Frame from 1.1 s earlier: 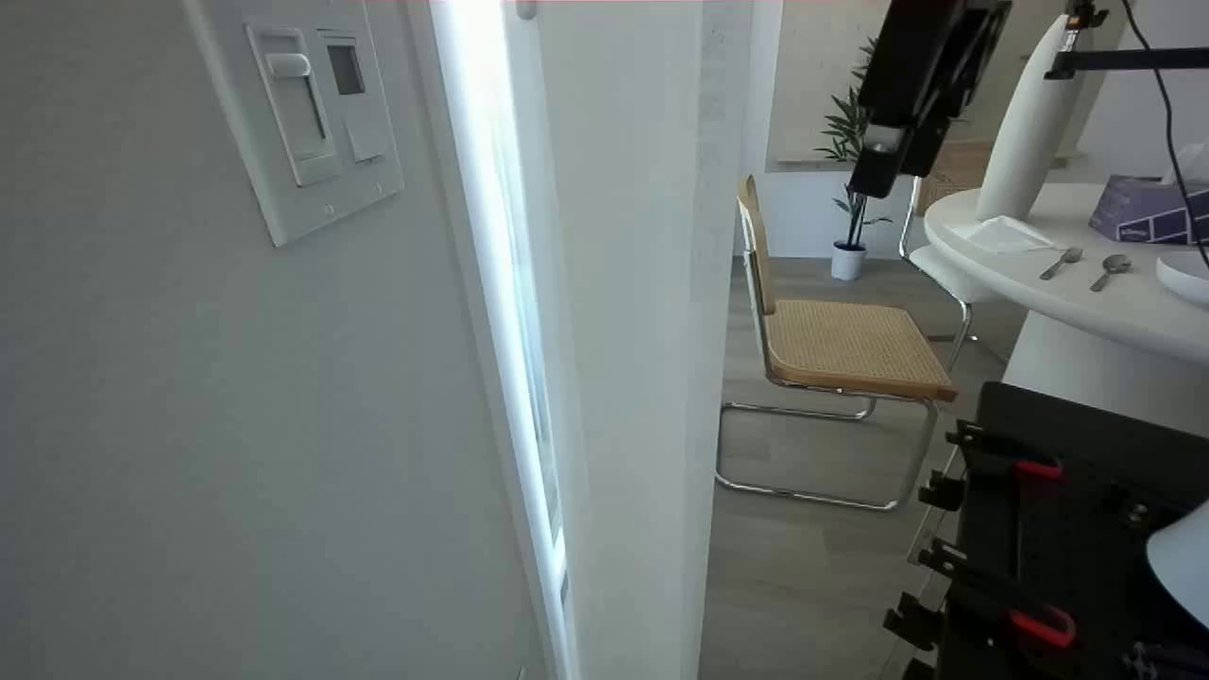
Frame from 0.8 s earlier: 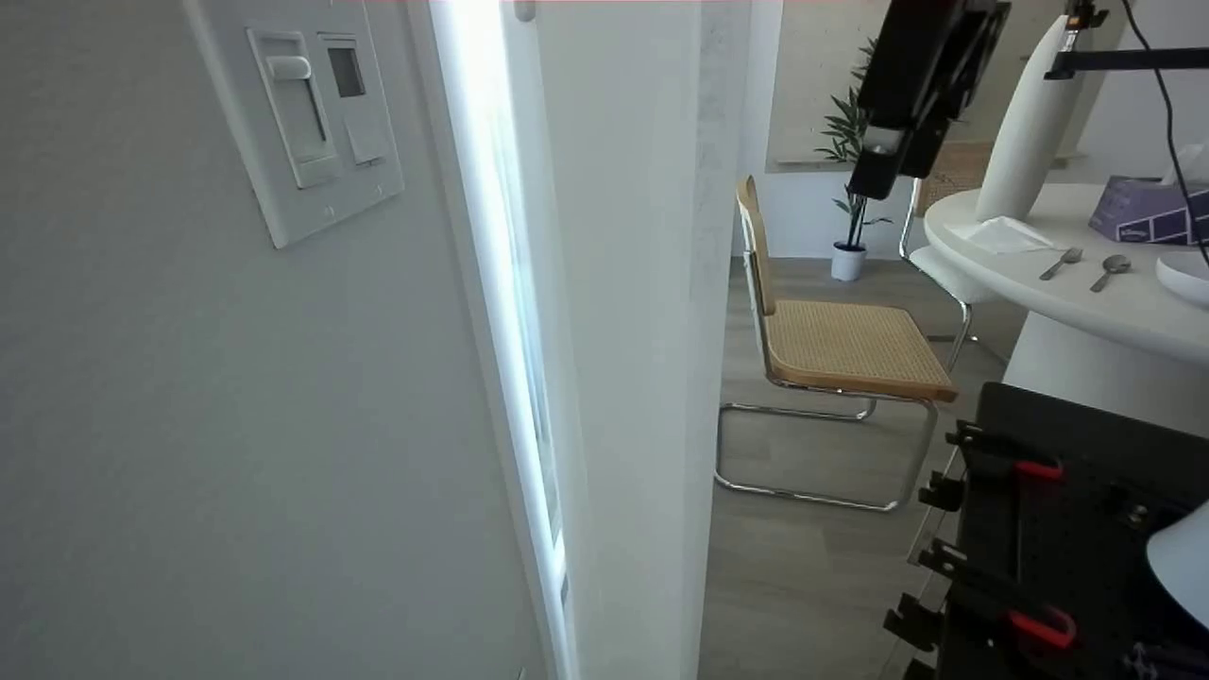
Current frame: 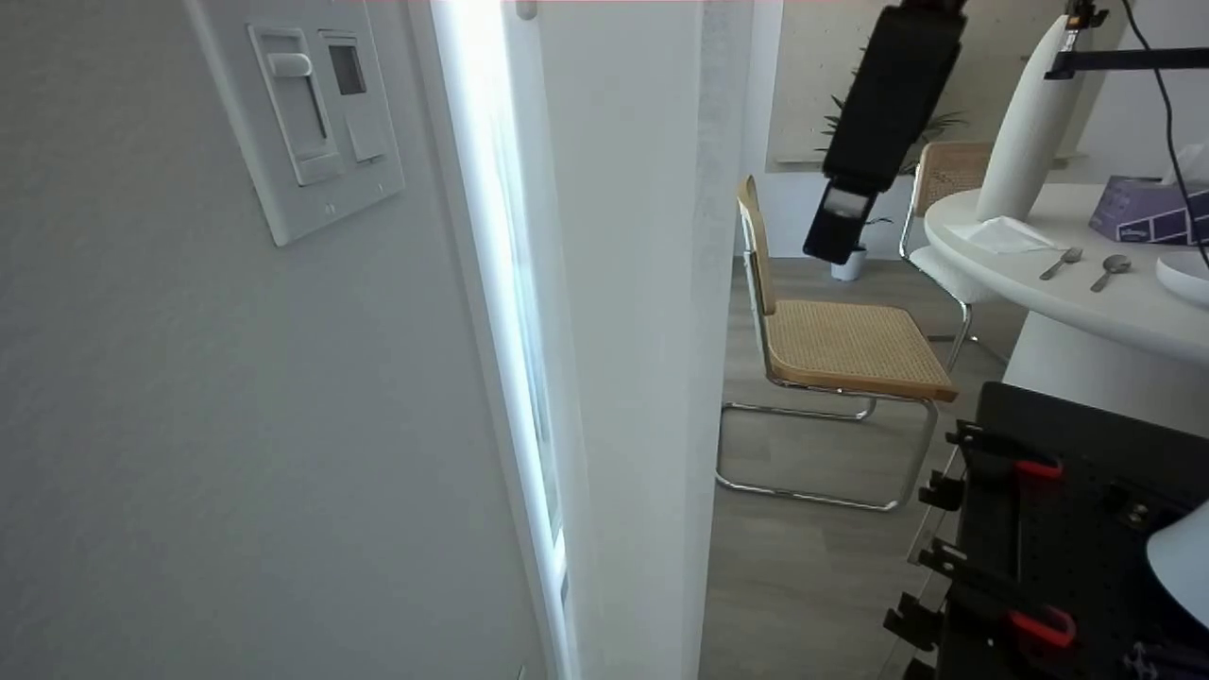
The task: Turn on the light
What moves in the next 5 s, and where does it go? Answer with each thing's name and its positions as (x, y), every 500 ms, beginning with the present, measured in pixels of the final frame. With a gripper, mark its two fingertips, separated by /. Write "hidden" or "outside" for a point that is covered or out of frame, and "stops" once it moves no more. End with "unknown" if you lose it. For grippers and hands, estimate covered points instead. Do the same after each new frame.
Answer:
gripper: (846, 206)/(823, 257) (797, 168)/(782, 227) (623, 108)/(572, 164) (452, 156)/(406, 191) (385, 165)/(384, 165) (382, 177)/(382, 177) (364, 178)/(363, 179) (369, 228)/(368, 228) (422, 228)/(421, 229) (437, 174)/(436, 174) (428, 168)/(427, 168)

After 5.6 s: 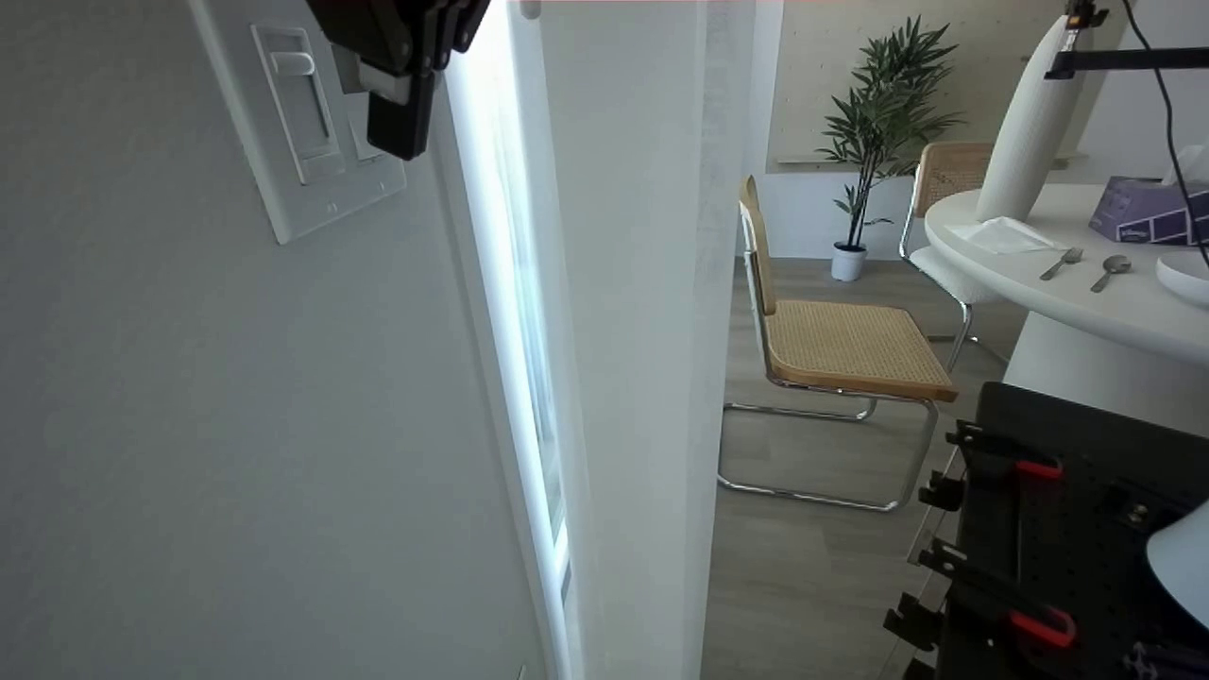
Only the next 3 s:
gripper: (390, 148)/(389, 149) (374, 156)/(373, 157) (361, 183)/(360, 184) (370, 191)/(370, 192) (439, 158)/(437, 159) (590, 82)/(546, 105) outside

